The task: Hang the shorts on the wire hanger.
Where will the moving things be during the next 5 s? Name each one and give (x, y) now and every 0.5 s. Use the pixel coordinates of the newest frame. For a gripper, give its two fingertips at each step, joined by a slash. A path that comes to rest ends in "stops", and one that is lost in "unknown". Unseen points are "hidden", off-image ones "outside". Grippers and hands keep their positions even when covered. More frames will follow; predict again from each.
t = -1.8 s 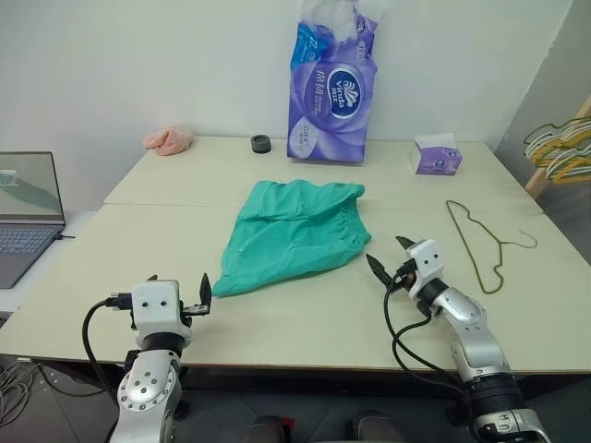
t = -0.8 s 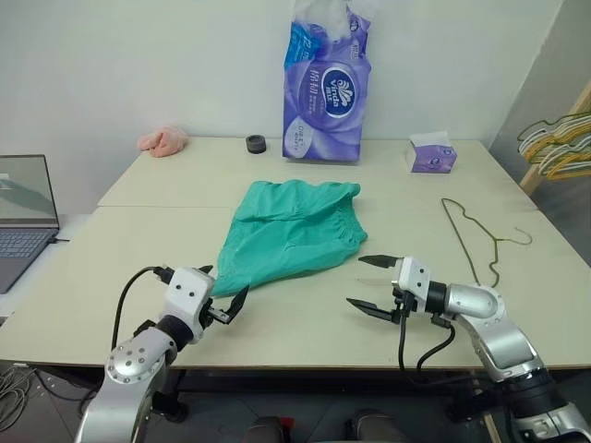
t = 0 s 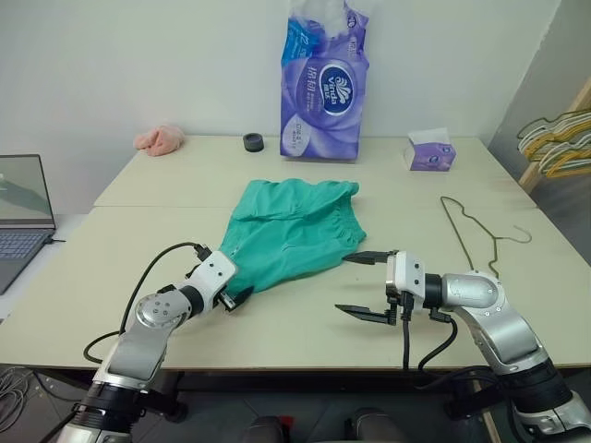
green shorts: (285, 232) (285, 232) (286, 230) (287, 227) (287, 225) (284, 224) (280, 220) (274, 216) (274, 243) (272, 152) (279, 165)
olive green wire hanger: (477, 240) (477, 240) (477, 240) (478, 240) (477, 239) (472, 236) (467, 235) (463, 233) (459, 233) (448, 224) (436, 219)
left gripper: (222, 265)/(254, 286) (226, 270)/(236, 276) (229, 253)/(245, 268) (230, 251)/(249, 278) (234, 243)/(251, 275) (235, 249)/(243, 265) (220, 246)/(224, 250) (209, 243)/(212, 247) (215, 280)/(218, 283) (198, 127)/(201, 131) (202, 179)/(205, 183)
right gripper: (342, 258)/(334, 305) (345, 251)/(339, 297) (342, 252)/(338, 298) (342, 256)/(338, 302) (341, 258)/(339, 304) (340, 242)/(337, 284) (332, 224)/(331, 255) (322, 222)/(322, 238) (340, 247)/(340, 253) (352, 140)/(352, 144) (340, 172)/(341, 176)

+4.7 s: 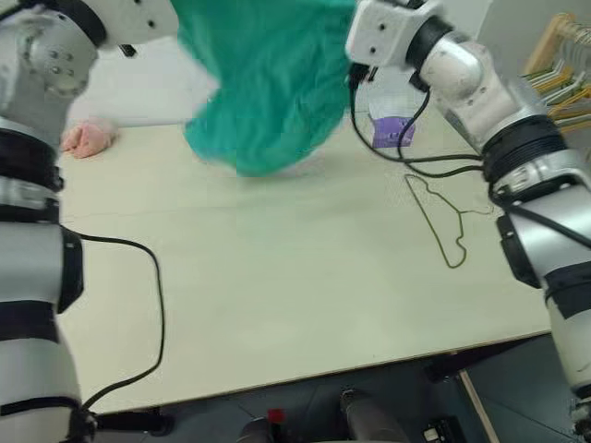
green shorts: (270, 78) (285, 223) (280, 270) (279, 279) (279, 287) (272, 294) (262, 298) stops
olive green wire hanger: (442, 218) (431, 221) (448, 229) (452, 230) (456, 232) (446, 230) (429, 225) (430, 226) (426, 232) (422, 235) (418, 238)
left gripper: (182, 7)/(185, 13) (216, 293)/(219, 296) (215, 347)/(217, 351) (231, 314)/(240, 330) (247, 263)/(266, 295) (263, 239)/(283, 277) (280, 240)/(293, 281) (278, 238)/(290, 279) (274, 240)/(287, 280) (268, 239)/(283, 278) (266, 240)/(281, 279)
right gripper: (351, 57)/(351, 62) (333, 249)/(334, 252) (356, 299)/(357, 304) (366, 265)/(363, 280) (377, 220)/(367, 247) (423, 203)/(402, 223) (458, 223)/(436, 232) (451, 232)/(432, 239) (444, 239)/(435, 243) (449, 237)/(438, 246) (451, 235)/(436, 246)

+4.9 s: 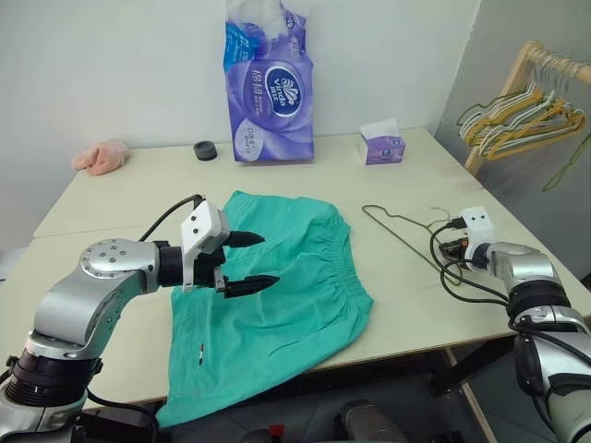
olive green wire hanger: (418, 238) (418, 238) (420, 244) (380, 211) (324, 204) (290, 214) (280, 216) (279, 214) (287, 241) (297, 250) (306, 252)
left gripper: (265, 239)/(281, 278) (269, 244)/(283, 282) (274, 246)/(287, 287) (242, 211)/(263, 239) (237, 211)/(259, 232) (244, 242)/(262, 264) (251, 257)/(263, 274) (261, 267)/(265, 273) (256, 283)/(258, 288) (255, 286)/(257, 292) (252, 274)/(256, 286)
right gripper: (452, 235)/(438, 246) (447, 235)/(431, 246) (438, 249)/(435, 252) (403, 207)/(403, 210) (356, 189)/(357, 192) (324, 191)/(325, 194) (312, 194)/(313, 200) (314, 199)/(315, 219) (346, 209)/(350, 250) (342, 234)/(349, 276) (346, 251)/(351, 275)

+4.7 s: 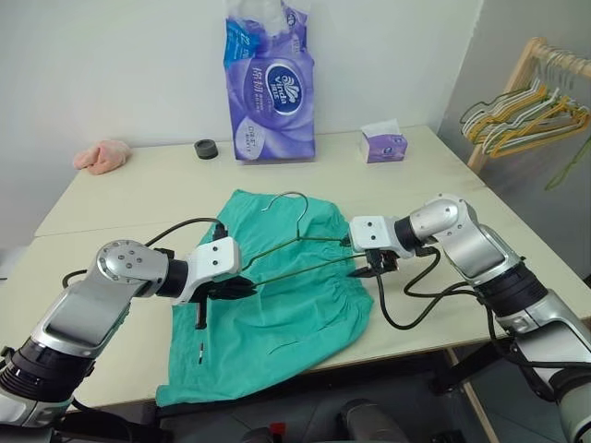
green shorts: (266, 296) (266, 296) (266, 296) (267, 296) (267, 296) (266, 293) (270, 289) (270, 289) (269, 288) (269, 281) (273, 265)
olive green wire hanger: (300, 251) (309, 252) (319, 253) (362, 246) (405, 252) (413, 265) (408, 258) (402, 252) (380, 251) (361, 229) (348, 196)
left gripper: (256, 286)/(258, 292) (249, 266)/(256, 282) (243, 247)/(253, 272) (222, 245)/(240, 273) (223, 263)/(242, 297) (244, 278)/(258, 321) (248, 288)/(261, 333) (245, 281)/(259, 325) (246, 277)/(259, 320) (248, 265)/(264, 306) (239, 221)/(263, 256)
right gripper: (340, 243)/(346, 275) (349, 256)/(353, 275) (359, 269)/(361, 275) (390, 279)/(390, 282) (416, 298)/(416, 300) (418, 312)/(419, 314) (415, 305)/(416, 308) (414, 299)/(415, 302) (392, 297)/(392, 300) (364, 274)/(365, 277) (355, 241)/(356, 244)

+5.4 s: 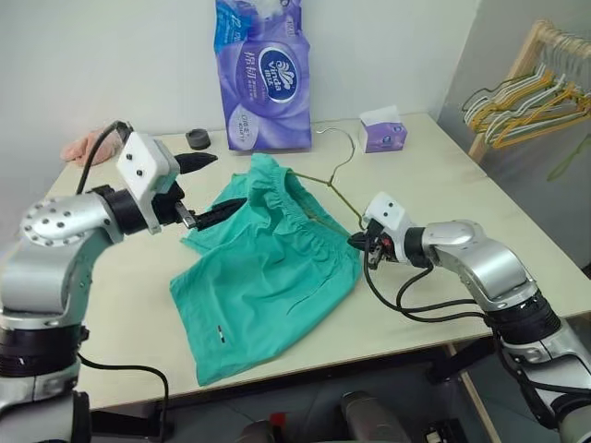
green shorts: (265, 269) (263, 273) (258, 278) (255, 282) (254, 282) (254, 285) (257, 284) (256, 287) (254, 289) stops
olive green wire hanger: (318, 199) (301, 208) (290, 215) (283, 224) (280, 243) (280, 239) (284, 226) (284, 230) (283, 235) (281, 239) (278, 246)
left gripper: (218, 158)/(248, 198) (230, 175)/(246, 219) (247, 196)/(260, 240) (255, 206)/(265, 244) (257, 220)/(263, 246) (254, 218)/(262, 242) (234, 186)/(249, 229) (234, 188)/(247, 231) (241, 208)/(247, 250) (251, 228)/(252, 266) (251, 248)/(251, 261)
right gripper: (347, 240)/(348, 243) (340, 239)/(341, 241) (338, 237)/(338, 240) (332, 237)/(332, 240) (328, 242)/(328, 246) (327, 244)/(327, 247) (333, 251)/(333, 255) (333, 254)/(333, 257) (331, 255)/(331, 258) stops

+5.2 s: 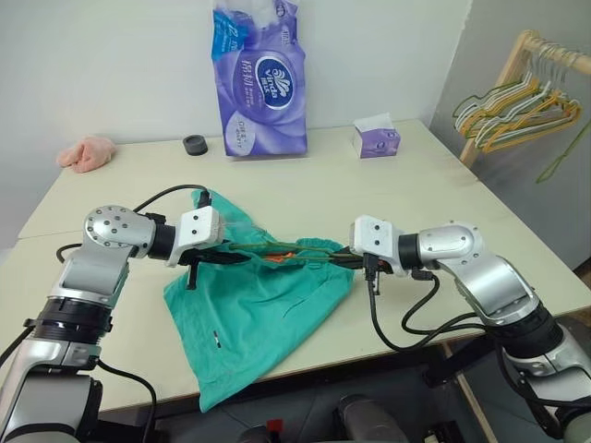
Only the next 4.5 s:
green shorts: (252, 294) (250, 296) (247, 295) (251, 295) (259, 295) (264, 296) (265, 297) (268, 297) (271, 296) (274, 295)
olive green wire hanger: (277, 249) (270, 242) (264, 234) (257, 234) (250, 238) (242, 243) (239, 248) (241, 250) (248, 251) (254, 251)
left gripper: (250, 257)/(251, 259) (242, 253)/(242, 256) (238, 248)/(238, 251) (232, 251)/(232, 254) (222, 259)/(222, 262) (213, 265)/(213, 268) (207, 269)/(207, 272) (206, 270)/(206, 273) (213, 268)/(213, 270) (220, 265)/(220, 268)
right gripper: (328, 256)/(328, 261) (348, 249)/(341, 278) (341, 250)/(325, 277) (337, 250)/(324, 267) (342, 253)/(337, 261) (346, 254)/(345, 257) (347, 254)/(346, 257) (345, 252)/(344, 257) (332, 242)/(329, 257) (319, 232)/(313, 258)

